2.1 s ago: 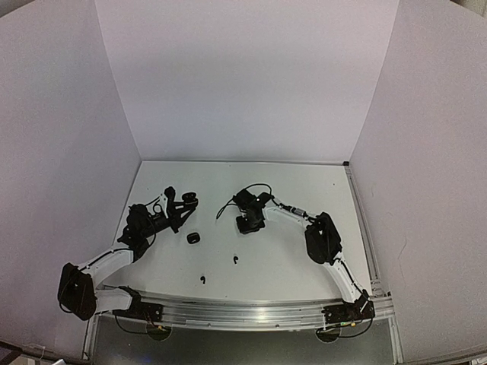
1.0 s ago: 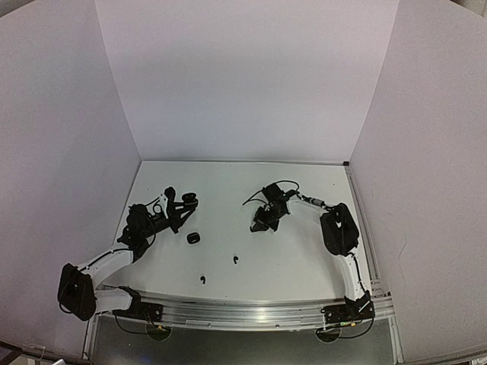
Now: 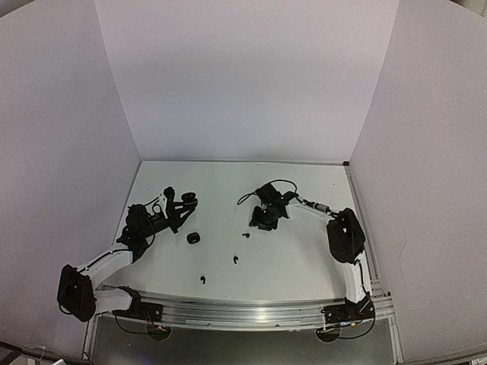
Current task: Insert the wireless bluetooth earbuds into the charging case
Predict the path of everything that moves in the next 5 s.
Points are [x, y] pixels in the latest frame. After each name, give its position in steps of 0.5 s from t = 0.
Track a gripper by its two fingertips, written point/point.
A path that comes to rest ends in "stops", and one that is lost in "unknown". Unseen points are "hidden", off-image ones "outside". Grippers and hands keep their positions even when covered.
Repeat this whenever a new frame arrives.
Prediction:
black earbud: [247, 235] [247, 235] [247, 235] hidden hidden [211, 195] hidden hidden hidden hidden hidden
right gripper: [250, 225]/[258, 228] [243, 234]/[249, 236] [244, 234]/[248, 236] [245, 234]/[248, 235] [235, 222]/[237, 224] [211, 193]/[212, 196] [197, 202]/[198, 205] [191, 207]/[192, 210] stops

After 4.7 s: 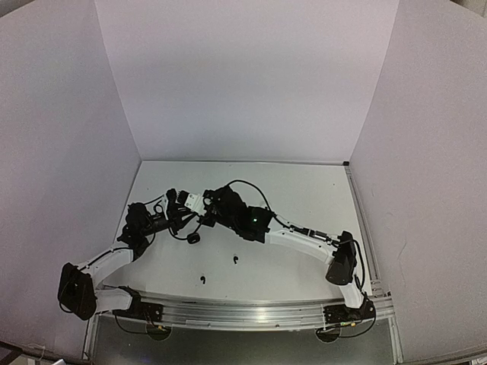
black charging case: [192, 205] [191, 205] [191, 204] [193, 207] [196, 209] [198, 210] [198, 206] [197, 206] [197, 206] [202, 204] [220, 200]
right gripper: [189, 206]/[190, 209] [188, 207]/[189, 210] [187, 208]/[188, 211] [185, 204]/[186, 209] [193, 200]/[195, 207] [200, 205]/[203, 211] [206, 195]/[206, 198] [202, 201]/[203, 206] [198, 202]/[200, 206] [203, 201]/[204, 206] [221, 197]/[223, 201]

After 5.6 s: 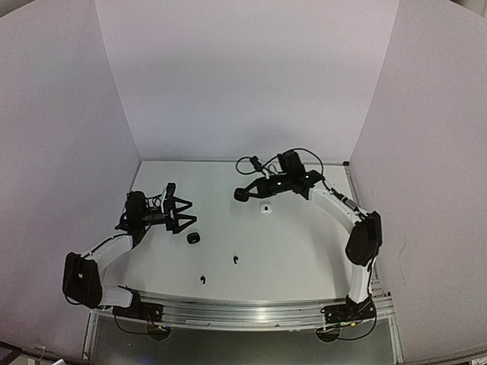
black charging case: [241, 195] [280, 197] [285, 211] [284, 209] [284, 209] [284, 209] [284, 209] [284, 208] [284, 208] [284, 208] hidden
black charging case: [193, 238] [193, 238] [193, 238] [193, 238] [193, 238] [193, 238] [193, 238] [193, 238] [193, 238] [194, 237] [196, 227]
left gripper: [193, 204]/[197, 219] [193, 206]/[198, 220] [195, 205]/[200, 217] [195, 205]/[200, 218] [195, 205]/[201, 218] [195, 205]/[201, 218] [195, 204]/[201, 218] [193, 205]/[200, 219] [187, 214]/[197, 228] [192, 229]/[193, 246] [196, 221]/[197, 235]
right gripper: [242, 192]/[243, 195] [280, 193]/[282, 197] [285, 206]/[288, 210] [284, 205]/[287, 209] [283, 203]/[286, 206] [289, 207]/[292, 210] [288, 211]/[291, 214] [286, 213]/[288, 217] [280, 211]/[284, 215] [263, 199]/[268, 203] [240, 200]/[244, 206]

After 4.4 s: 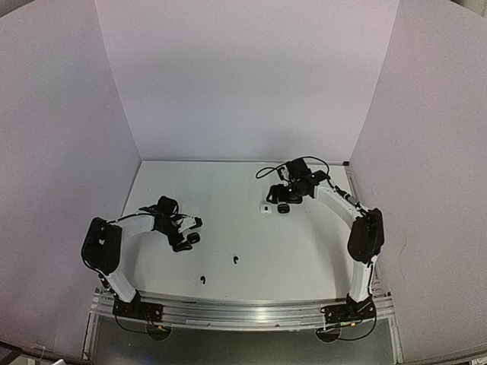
black charging case: [193, 238] [195, 228] [198, 219] [199, 211] [200, 214] [198, 213] [196, 216] [197, 214] [198, 213] stops
left gripper: [192, 230]/[193, 247] [195, 222]/[196, 236] [199, 214]/[200, 225] [202, 207]/[203, 216] [203, 210]/[204, 218] [202, 209]/[202, 218] [199, 203]/[202, 228] [200, 207]/[202, 226] [202, 211]/[203, 223] stops
right gripper: [266, 198]/[271, 203] [243, 200]/[247, 206] [219, 202]/[224, 208] [199, 203]/[203, 211] [198, 206]/[205, 212] [198, 208]/[201, 216] [194, 214]/[196, 221] [194, 211]/[195, 219] [194, 209]/[195, 217] [194, 207]/[195, 215] [194, 205]/[195, 213]

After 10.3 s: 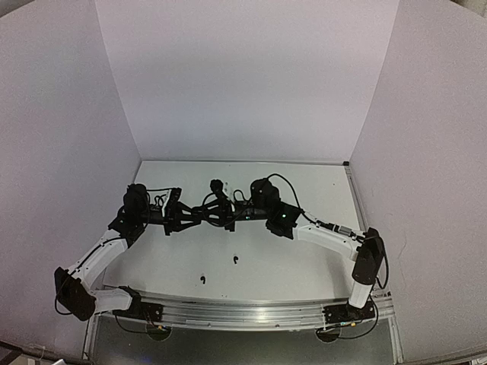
black charging case: [198, 213] [198, 215] [198, 218] [199, 218] [200, 218] [200, 219] [200, 220] [200, 221] [195, 217] [188, 215] [185, 216]
left gripper: [201, 214]/[201, 223] [201, 217]/[201, 225] [200, 220]/[200, 227] [200, 220]/[200, 227] [200, 220]/[199, 227] [201, 222]/[200, 228] [201, 224]/[200, 230] [201, 226]/[201, 232] [197, 222]/[197, 229] [192, 220]/[193, 226] [189, 221]/[191, 227]
right gripper: [194, 209]/[195, 217] [195, 211]/[196, 217] [198, 211]/[198, 217] [197, 210]/[199, 217] [197, 208]/[200, 216] [196, 207]/[199, 214] [195, 207]/[196, 211] [197, 201]/[198, 204] [224, 211]/[226, 216] [231, 243]/[237, 246] [228, 259]/[236, 260]

